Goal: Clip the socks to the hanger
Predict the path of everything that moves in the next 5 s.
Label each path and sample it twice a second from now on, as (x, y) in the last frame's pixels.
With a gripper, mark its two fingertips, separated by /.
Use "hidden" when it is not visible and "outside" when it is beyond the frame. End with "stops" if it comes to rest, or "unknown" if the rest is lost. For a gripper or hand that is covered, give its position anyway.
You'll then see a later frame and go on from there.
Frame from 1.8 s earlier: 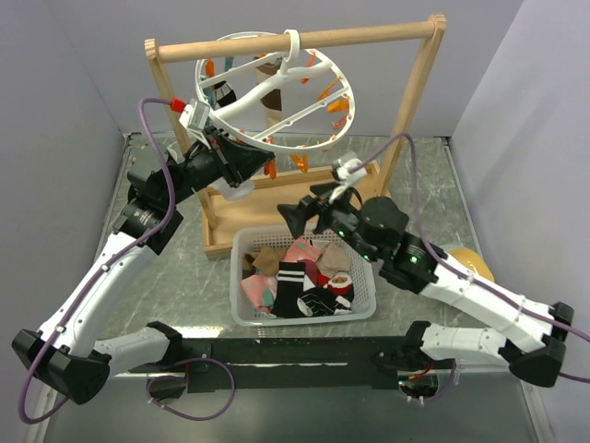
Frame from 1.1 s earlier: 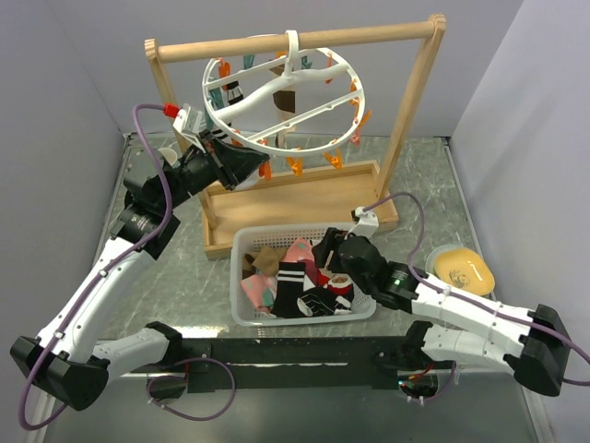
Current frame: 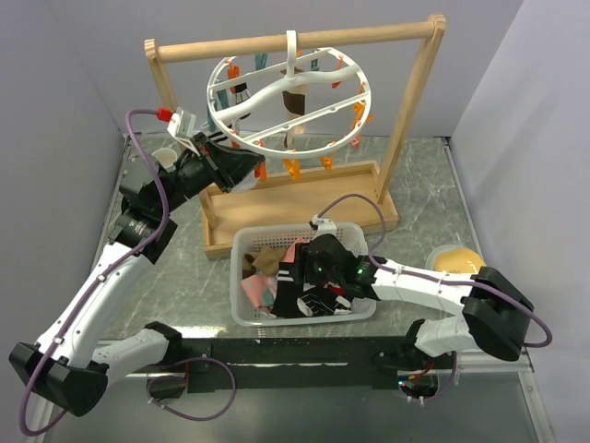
black sock with white stripes: (290, 291) (290, 289) (287, 282) (282, 268) (288, 271) (304, 294) (303, 295) (302, 295) (302, 295) (301, 293) (297, 270)
robot's right gripper: (291, 272)/(308, 269) (294, 271)/(304, 270) (297, 256)/(297, 256) (277, 233)/(277, 233) (295, 265)/(295, 265) (293, 283)/(296, 281) (288, 282)/(294, 278) (287, 275)/(294, 271) (287, 273)/(298, 268) (290, 269)/(290, 269) (290, 250)/(290, 250)

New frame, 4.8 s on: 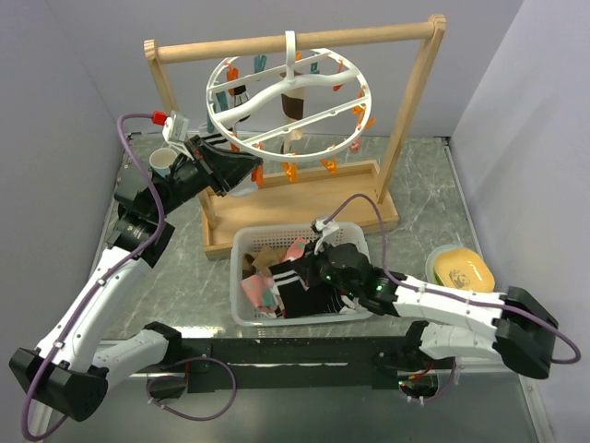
black sock with white stripes: (301, 290) (286, 228) (279, 230) (280, 214) (275, 215) (278, 210) (269, 212) (272, 205) (265, 185) (255, 183) (248, 187)
robot's left gripper: (260, 158)/(260, 158) (260, 159)/(260, 159) (262, 162)/(263, 163) (263, 162)/(263, 163) (263, 163)/(263, 163) (263, 163)/(263, 163) (260, 163)/(267, 171) (255, 161)/(266, 170) (238, 147)/(253, 147) (221, 139)/(238, 136) (209, 133)/(226, 130)
robot's right gripper: (291, 263)/(291, 263) (294, 204)/(294, 204) (280, 200)/(280, 200) (280, 184)/(280, 184) (280, 181)/(280, 181) (276, 175)/(276, 175) (275, 173)/(275, 173) (277, 176)/(277, 175) (275, 187)/(287, 179) (301, 191)/(319, 180) (328, 177)/(349, 168)

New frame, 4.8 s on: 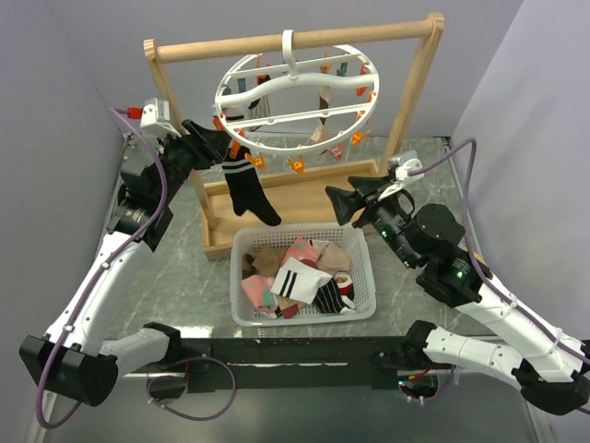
black sock with white stripes: (247, 187) (250, 186) (252, 185) (256, 183) (261, 179) (249, 175) (238, 179) (238, 174) (236, 174) (243, 176) (240, 181)
robot's left gripper: (214, 135)/(231, 131) (205, 146)/(222, 150) (261, 183)/(266, 197) (277, 168)/(282, 177) (268, 150)/(275, 154) (245, 140)/(254, 141) (216, 132)/(224, 131) (196, 164)/(222, 166) (247, 159)/(264, 173) (257, 154)/(274, 167) (256, 148)/(267, 153)
robot's right gripper: (327, 186)/(348, 176) (313, 177)/(334, 166) (306, 170)/(323, 158) (300, 167)/(308, 161) (302, 161)/(302, 161) (297, 186)/(307, 177) (310, 181)/(322, 171) (304, 163)/(321, 149) (301, 169)/(317, 156) (298, 174)/(312, 162) (296, 178)/(310, 166)

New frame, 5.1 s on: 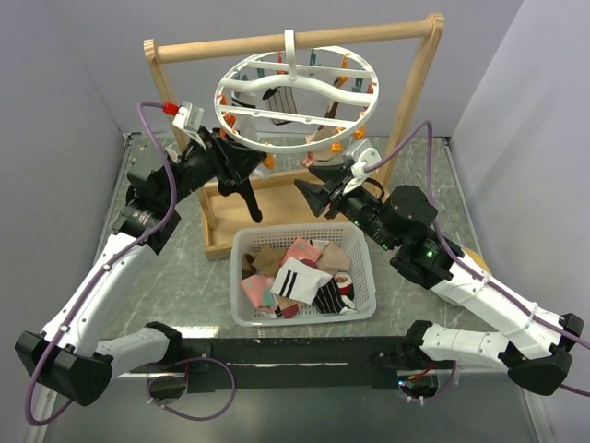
black sock with white stripes: (239, 183) (237, 173) (242, 175) (233, 173) (234, 174) (232, 173) (241, 171) (233, 164) stops
robot's left gripper: (256, 147)/(266, 152) (251, 144)/(258, 147) (250, 145)/(257, 147) (250, 145)/(257, 147) (248, 147)/(257, 151) (249, 143)/(261, 149) (250, 140)/(259, 146) (252, 140)/(254, 140) (252, 141)/(254, 142) (250, 141)/(251, 142) (248, 143)/(249, 144)
robot's right gripper: (295, 179)/(308, 167) (278, 193)/(291, 180) (253, 181)/(271, 166) (256, 162)/(274, 149) (257, 153)/(262, 150) (255, 156)/(259, 152) (252, 154)/(256, 150) (250, 153)/(254, 150) (243, 161)/(254, 152) (286, 204)/(297, 195) (301, 262)/(313, 256)

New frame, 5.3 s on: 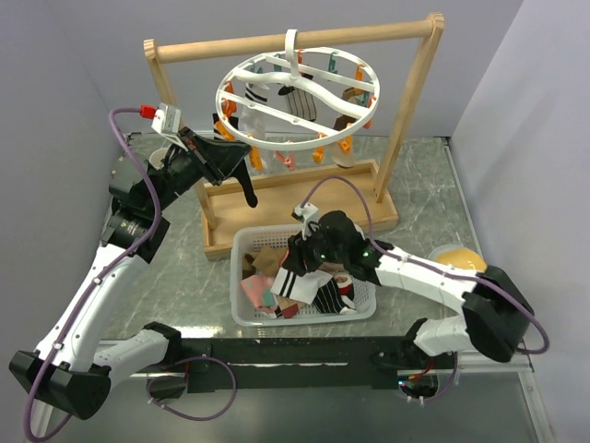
black sock with white stripes: (237, 165) (237, 164) (236, 164) (236, 164) (238, 169) (244, 183) (242, 178) stops
white sock with black stripes: (300, 281) (300, 281) (300, 281) (288, 253) (279, 227) (275, 209) (288, 243) (296, 261) stops
robot's left gripper: (247, 144)/(248, 145) (246, 145)/(248, 145) (246, 145)/(247, 145) (246, 145)/(247, 146) (249, 148)/(250, 148) (252, 150)/(252, 150) (242, 142)/(242, 142) (225, 137)/(225, 137) (248, 165)/(249, 167) (267, 156)/(271, 161) (262, 152)/(263, 153)
robot's right gripper: (283, 265)/(292, 256) (284, 277)/(292, 269) (288, 275)/(290, 273) (284, 248)/(284, 248) (279, 218)/(279, 218) (280, 198)/(280, 198) (288, 227)/(291, 224) (292, 219)/(302, 209) (292, 187)/(303, 175) (285, 172)/(296, 159) (271, 169)/(283, 154)

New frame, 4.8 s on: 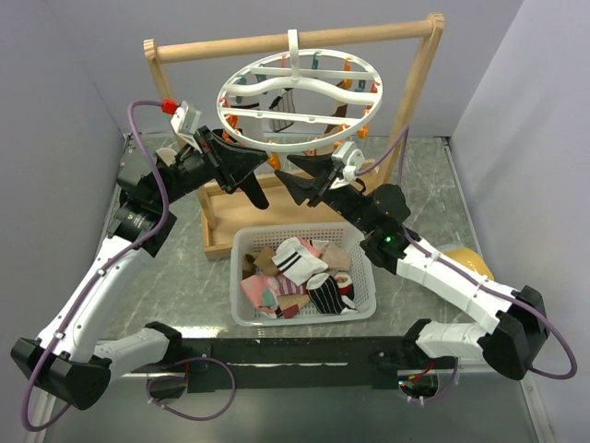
robot's left gripper: (265, 152)/(266, 154) (261, 152)/(262, 153) (259, 151)/(261, 153) (255, 147)/(265, 157) (252, 146)/(265, 160) (241, 147)/(258, 161) (246, 140)/(263, 151) (253, 143)/(255, 145) (254, 143)/(254, 143) (252, 143)/(252, 143) (251, 147)/(251, 148)
robot's right gripper: (276, 170)/(287, 156) (267, 162)/(279, 147) (267, 158)/(269, 155) (261, 159)/(264, 155) (258, 160)/(261, 156) (256, 159)/(259, 155) (253, 160)/(256, 156) (251, 159)/(255, 155) (253, 168)/(260, 160) (283, 236)/(290, 229) (298, 244)/(305, 240)

